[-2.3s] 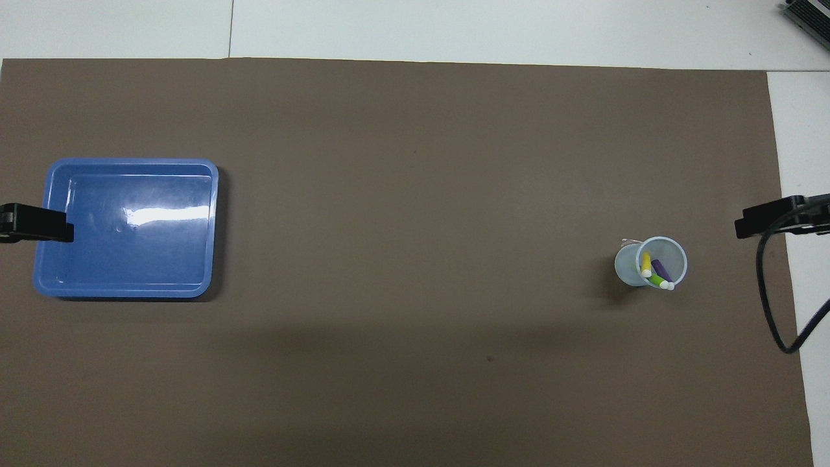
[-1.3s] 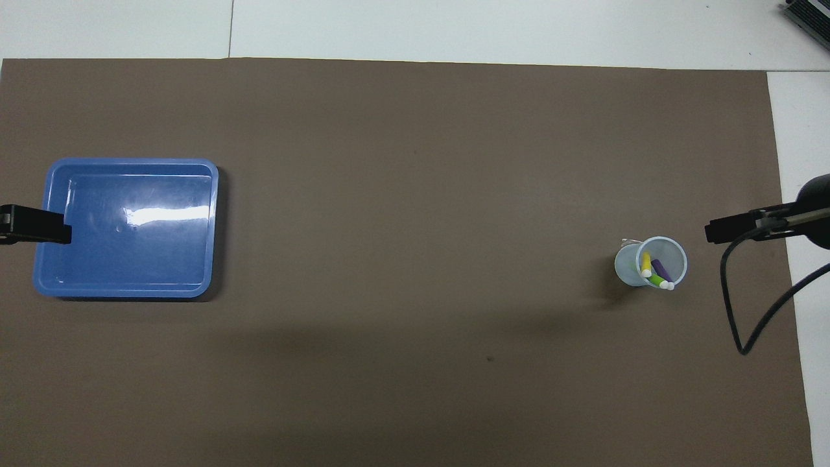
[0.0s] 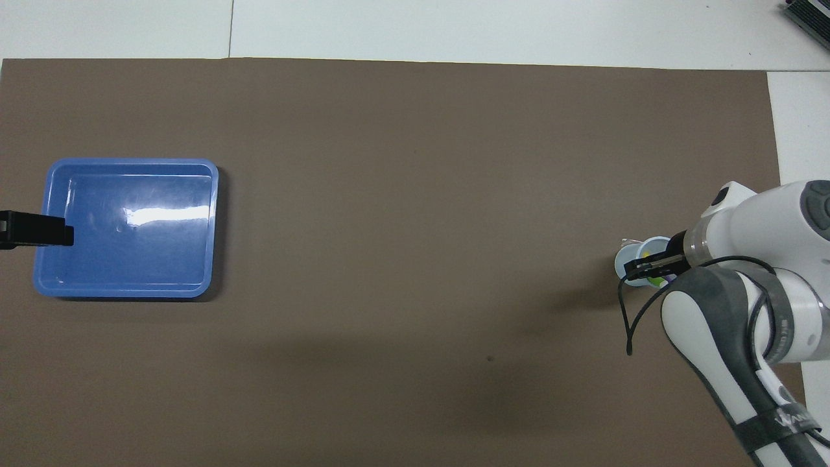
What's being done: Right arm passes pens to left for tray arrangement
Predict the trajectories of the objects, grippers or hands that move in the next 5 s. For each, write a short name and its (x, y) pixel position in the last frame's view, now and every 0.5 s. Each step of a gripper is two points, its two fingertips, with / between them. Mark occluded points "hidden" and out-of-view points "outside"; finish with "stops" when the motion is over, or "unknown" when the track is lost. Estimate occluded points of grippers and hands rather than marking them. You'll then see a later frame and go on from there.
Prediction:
yellow pen: (646, 263) (646, 263) (646, 263) (648, 261) (653, 259) (673, 254) (684, 247) (648, 245) (562, 258) (491, 297) (452, 328)
robot's left gripper: (64, 235)/outside (166, 262)/(104, 291) (257, 280)/(224, 341) (321, 276)/(305, 343) (348, 276)/(338, 341) (344, 273)/(336, 339) (339, 267)/(339, 335) (338, 262)/(340, 331) (345, 256)/(352, 327) (394, 258)/(407, 328) (416, 269)/(428, 338)
robot's right gripper: (660, 266)/(629, 272) (658, 268)/(630, 273) (654, 272)/(630, 277) (652, 274)/(640, 276) (668, 271)/(657, 272) (707, 264)/(697, 266) (717, 255)/(707, 258) (669, 258)/(659, 260) (576, 277)/(566, 276) (488, 326)/(477, 326) (467, 348)/(455, 350)

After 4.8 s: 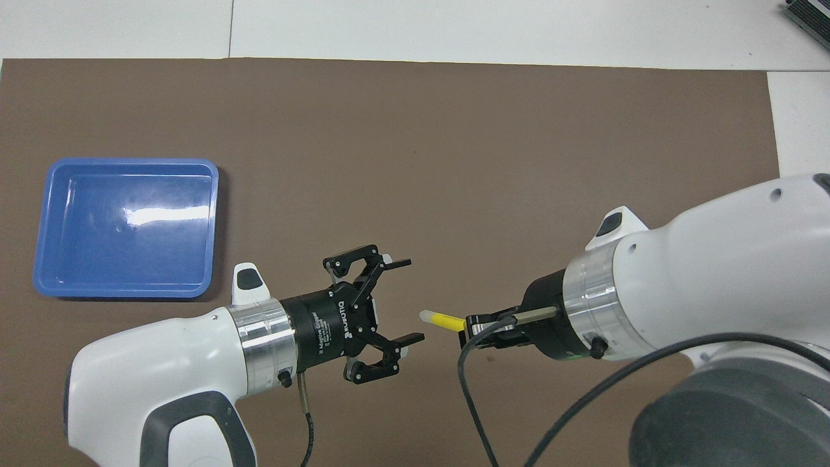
yellow pen: (455, 324) (447, 333) (447, 333) (447, 333) (445, 331) (439, 334) (415, 355) (371, 385) (281, 360) (184, 324) (171, 282)
robot's left gripper: (408, 263)/(421, 331) (436, 285)/(449, 354) (445, 301)/(453, 352) (443, 305)/(448, 342) (447, 319)/(448, 333) (448, 324)/(449, 337) (441, 345)/(440, 357) (379, 369)/(371, 377) (291, 351)/(280, 353) (193, 318)/(183, 319) (179, 275)/(169, 275)
robot's right gripper: (473, 341)/(462, 343) (466, 350)/(455, 351) (466, 350)/(455, 351) (466, 350)/(455, 351) (463, 351)/(458, 352) (481, 344)/(451, 347) (552, 313)/(487, 324) (669, 266)/(608, 287) (730, 264)/(679, 280) (740, 280)/(698, 274) (714, 281)/(682, 264)

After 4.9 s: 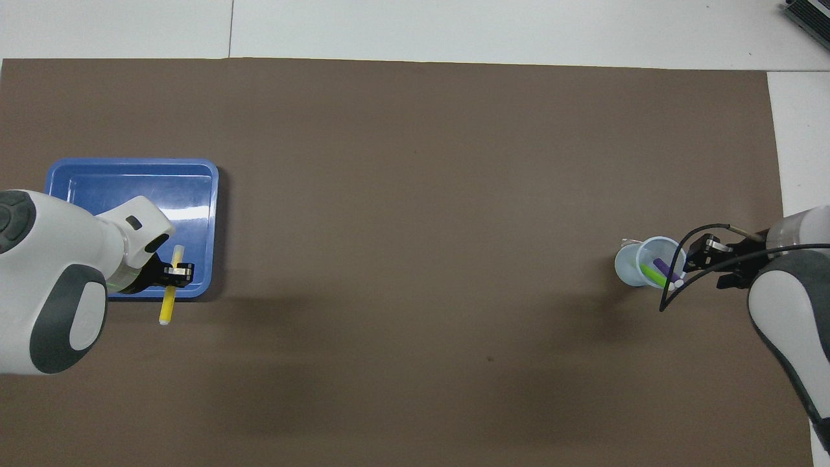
yellow pen: (171, 285) (172, 263) (174, 245) (175, 239) stops
robot's left gripper: (181, 280)/(171, 280) (181, 256)/(171, 256) (183, 239)/(174, 239) (189, 233)/(171, 233) (202, 233)/(164, 232) (199, 206)/(152, 214) (221, 189)/(175, 213) (239, 204)/(194, 236) (239, 206)/(196, 249) (253, 207)/(214, 257) (255, 208)/(217, 260)
robot's right gripper: (718, 281)/(686, 266) (697, 276)/(677, 264) (690, 283)/(670, 270) (688, 288)/(666, 274) (681, 288)/(657, 273) (677, 289)/(652, 274) (699, 286)/(673, 274) (668, 262)/(649, 255) (653, 273)/(636, 268) stops

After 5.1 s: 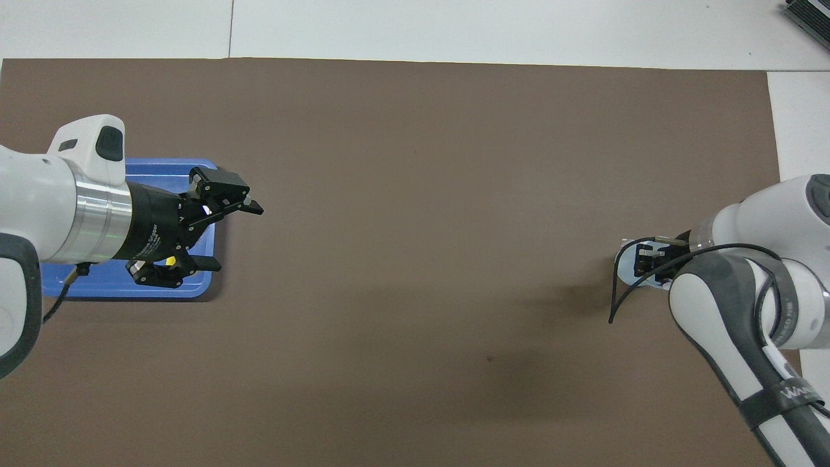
green pen: (647, 265) (647, 265) (647, 265) (647, 262) (654, 256) (557, 268) (457, 282) (402, 296) (393, 302) stops
robot's left gripper: (256, 208)/(218, 260) (256, 208)/(218, 261) (256, 209)/(218, 262) (256, 210)/(218, 262) (262, 209)/(226, 264) (275, 208)/(248, 271) (307, 246)/(292, 310) (338, 255)/(328, 322) (365, 267)/(354, 332) (384, 268)/(378, 331) (390, 272)/(388, 332)
robot's right gripper: (655, 275)/(635, 271) (655, 277)/(634, 273) (651, 280)/(641, 278) (659, 279)/(649, 277) (684, 270)/(672, 270) (577, 284)/(565, 286) (466, 296)/(454, 300) (424, 315)/(412, 321) (414, 324)/(402, 331) stops

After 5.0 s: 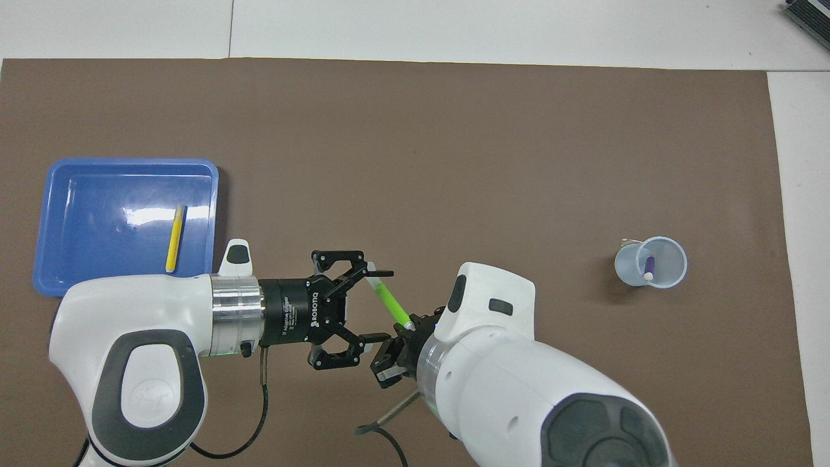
green pen: (392, 302) (392, 302) (394, 306) (398, 310) (399, 311) (399, 312) (383, 316) (336, 314) (261, 316) (165, 295) (128, 273)
robot's left gripper: (390, 272)/(388, 332) (393, 273)/(392, 325) (397, 289)/(397, 310) (405, 300)/(404, 313) (406, 301)/(405, 313) (406, 301)/(405, 314) (390, 305)/(387, 316) (349, 306)/(341, 314) (266, 313)/(255, 316) (161, 294)/(149, 294) (127, 270)/(116, 270)
robot's right gripper: (413, 322)/(401, 329) (413, 321)/(401, 329) (413, 320)/(401, 328) (415, 316)/(403, 323) (431, 306)/(394, 329) (520, 261)/(458, 292) (632, 223)/(582, 250) (656, 266)/(618, 260) (642, 276)/(614, 257) (662, 284)/(633, 265) (659, 291)/(636, 275)

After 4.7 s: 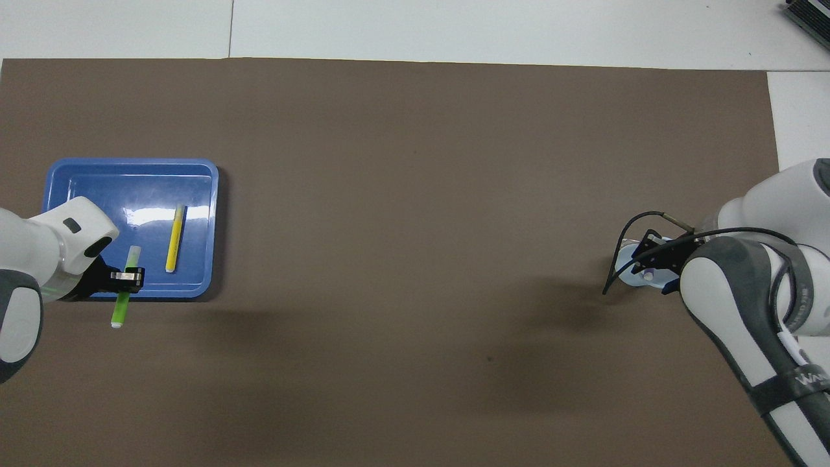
green pen: (126, 287) (130, 261) (131, 240) (136, 230) (138, 228) (137, 228) (137, 228) (137, 228) hidden (137, 228) (137, 228)
purple pen: (650, 266) (650, 266) (651, 263) (673, 253) (626, 253) (528, 252) (435, 257) (388, 272) (370, 270) (371, 258) (371, 254)
robot's left gripper: (135, 287)/(123, 287) (131, 262)/(121, 262) (137, 237)/(128, 237) (139, 227)/(130, 227) (156, 225)/(114, 226) (159, 196)/(114, 207) (216, 198)/(175, 227) (271, 213)/(247, 260) (311, 238)/(298, 290) (364, 243)/(357, 298) (372, 240)/(372, 294)
robot's right gripper: (663, 288)/(634, 269) (655, 288)/(638, 277) (651, 285)/(643, 280) (678, 276)/(668, 271) (660, 273)/(649, 269) (541, 279)/(530, 277) (440, 294)/(428, 294) (392, 315)/(380, 316) (380, 303)/(369, 306) (385, 295)/(374, 298) (387, 291)/(376, 294)

